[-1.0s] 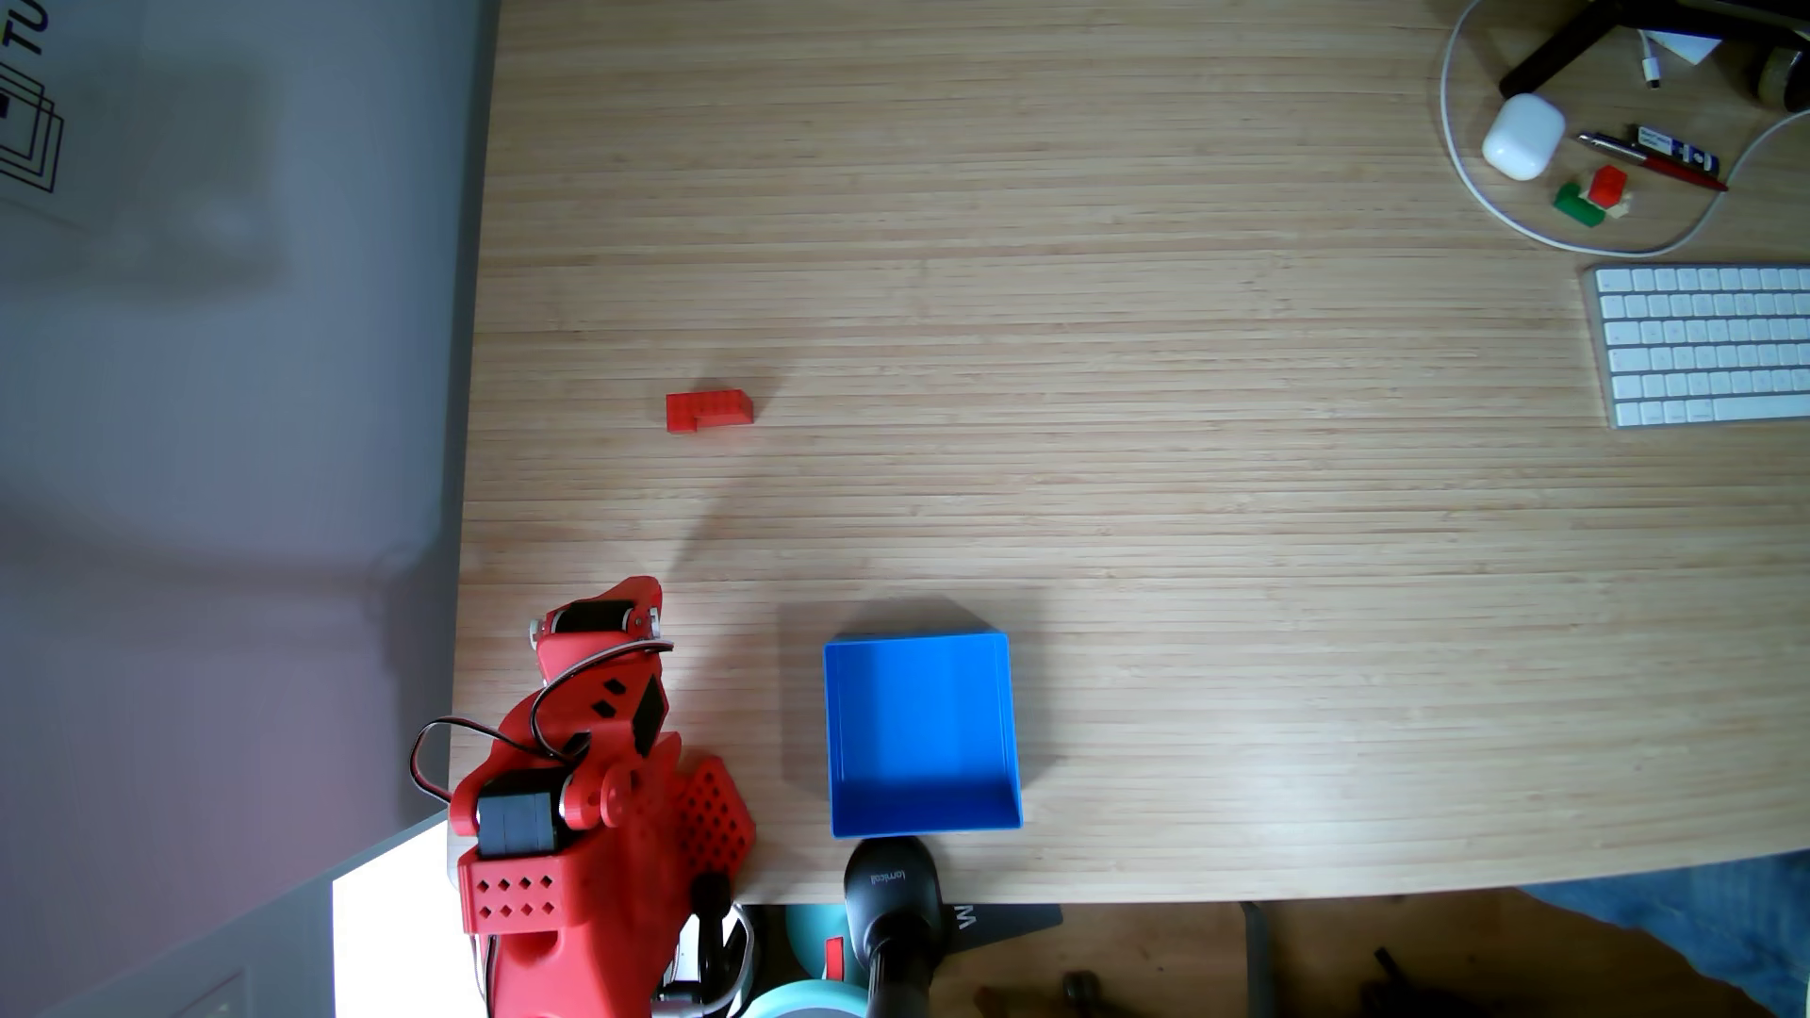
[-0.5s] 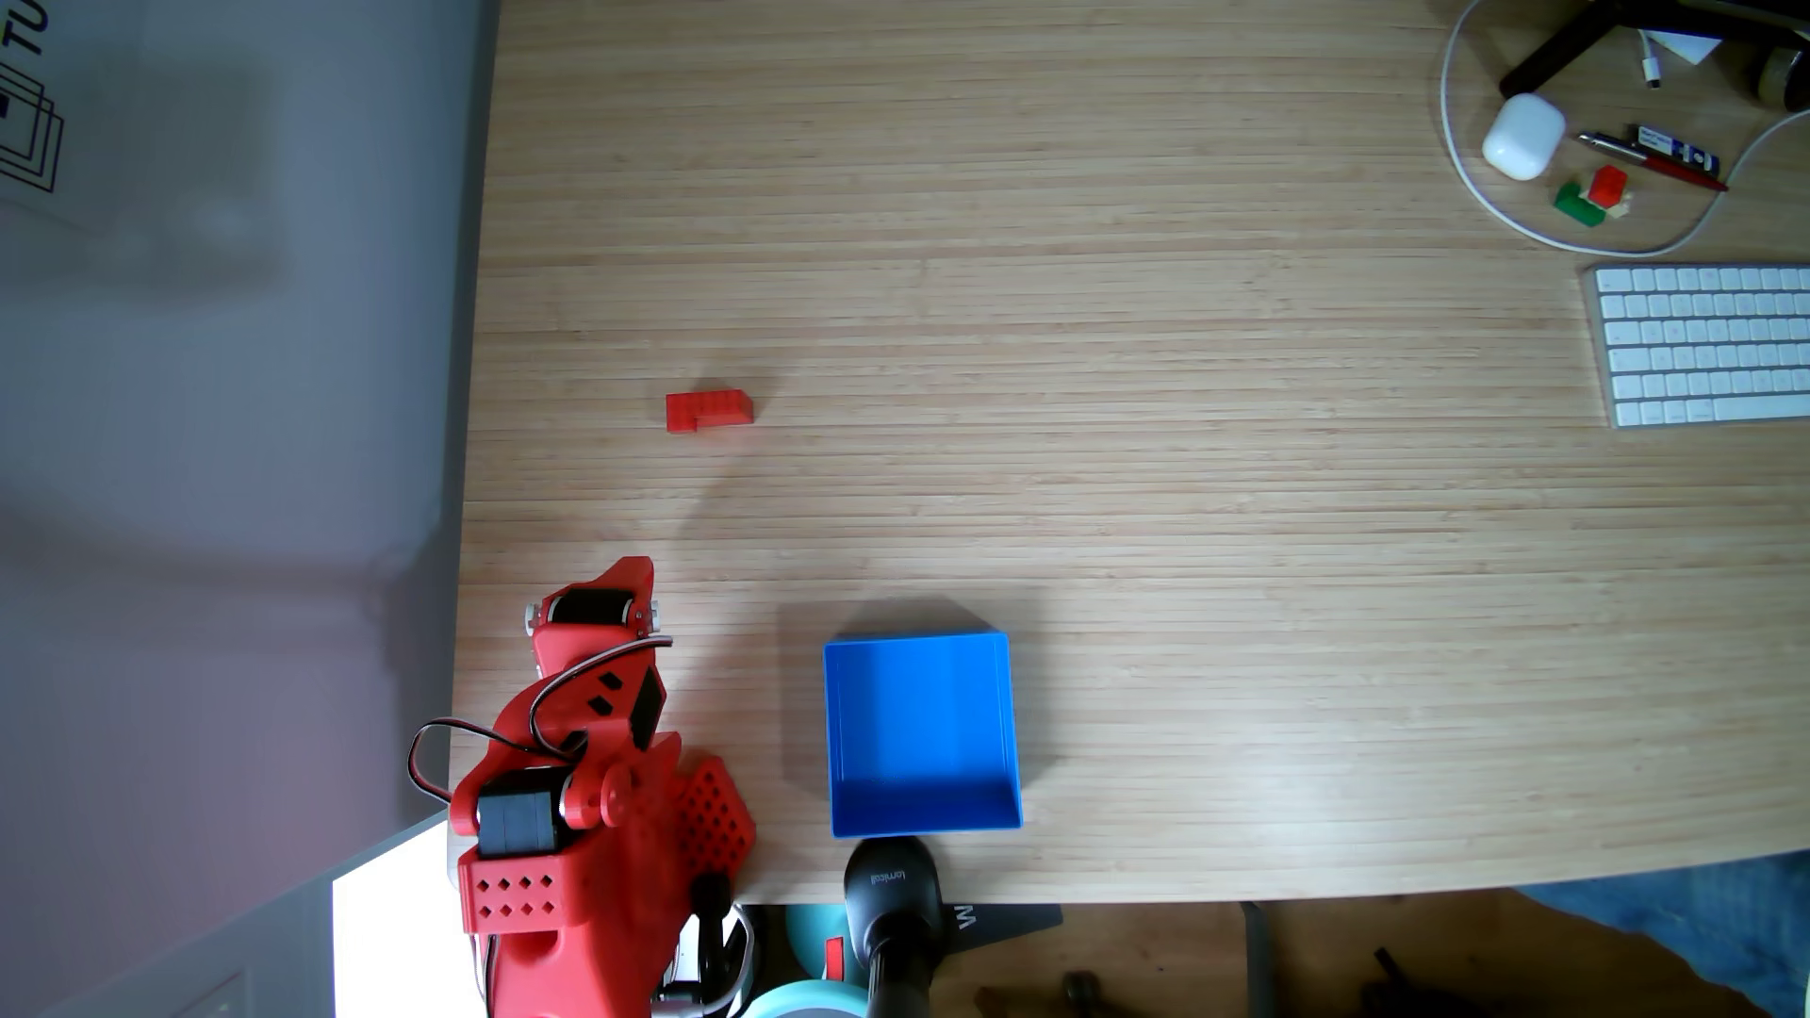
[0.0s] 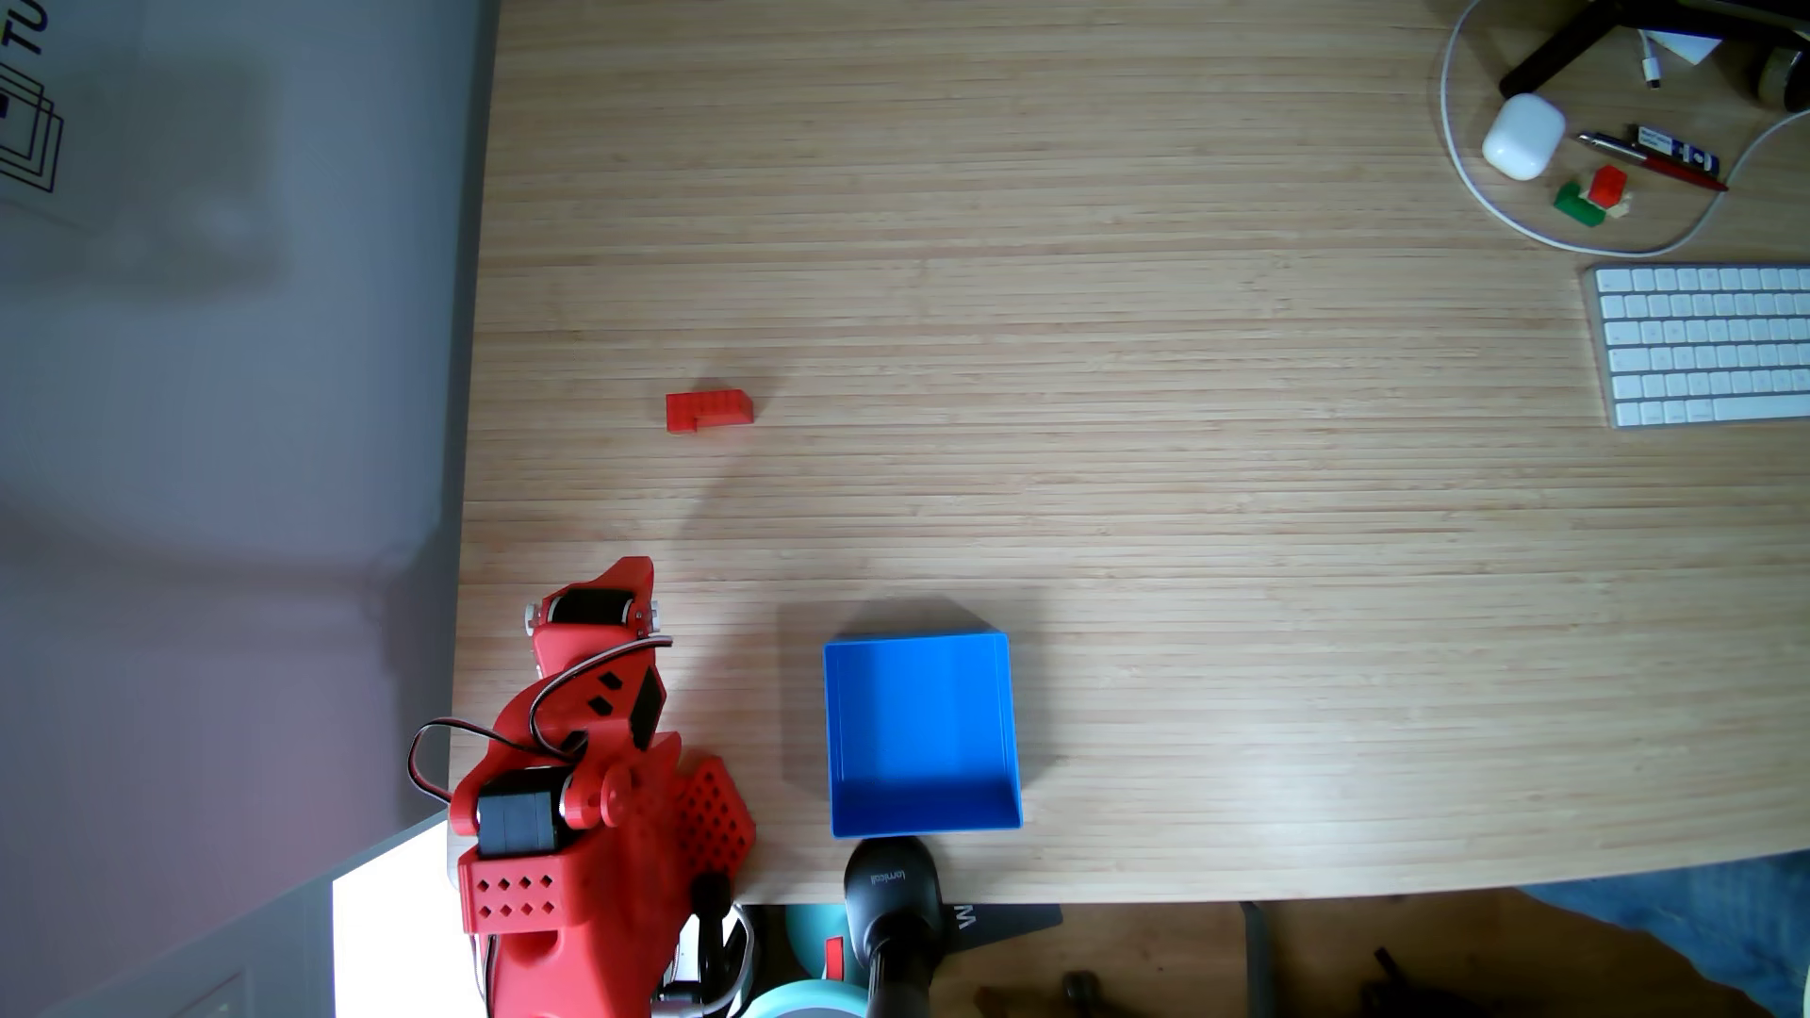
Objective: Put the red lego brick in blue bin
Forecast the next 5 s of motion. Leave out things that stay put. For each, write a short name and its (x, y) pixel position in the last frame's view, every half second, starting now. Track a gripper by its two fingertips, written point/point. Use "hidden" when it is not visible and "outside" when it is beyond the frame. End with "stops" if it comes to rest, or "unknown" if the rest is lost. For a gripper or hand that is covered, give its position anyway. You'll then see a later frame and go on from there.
red lego brick: (710, 410) (710, 410) (710, 410) (710, 410) (710, 410) (709, 410) (708, 410) (707, 410) (731, 438) (795, 481) hidden
red robot gripper: (642, 560)/(642, 574) (608, 537)/(611, 556) (574, 515)/(580, 537) (645, 467)/(639, 492) (670, 387)/(656, 441) (681, 390)/(668, 437) (691, 393)/(681, 434) (701, 396)/(693, 430) (726, 421)/(714, 451) (812, 494)/(796, 521) (900, 640)/(876, 658)

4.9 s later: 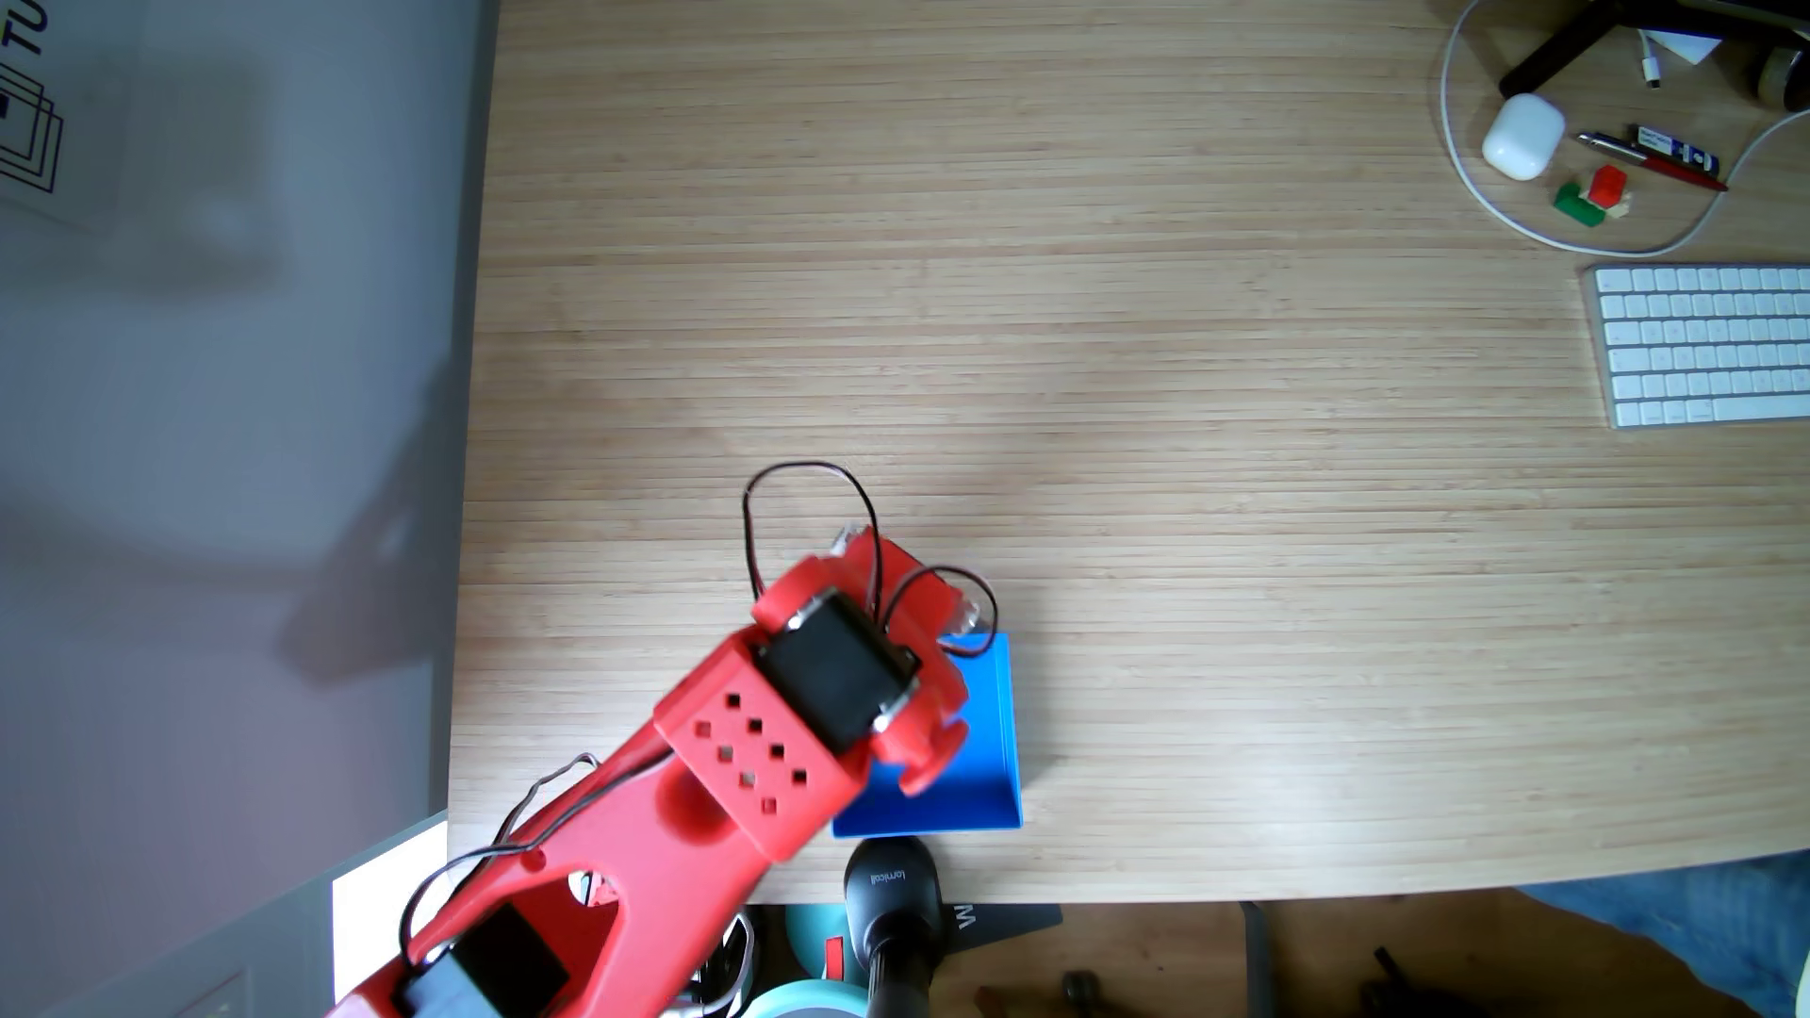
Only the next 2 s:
red robot gripper: (891, 617)/(868, 636) (936, 732)/(908, 744) (931, 732)/(902, 744) (931, 727)/(899, 741) (942, 715)/(894, 735)

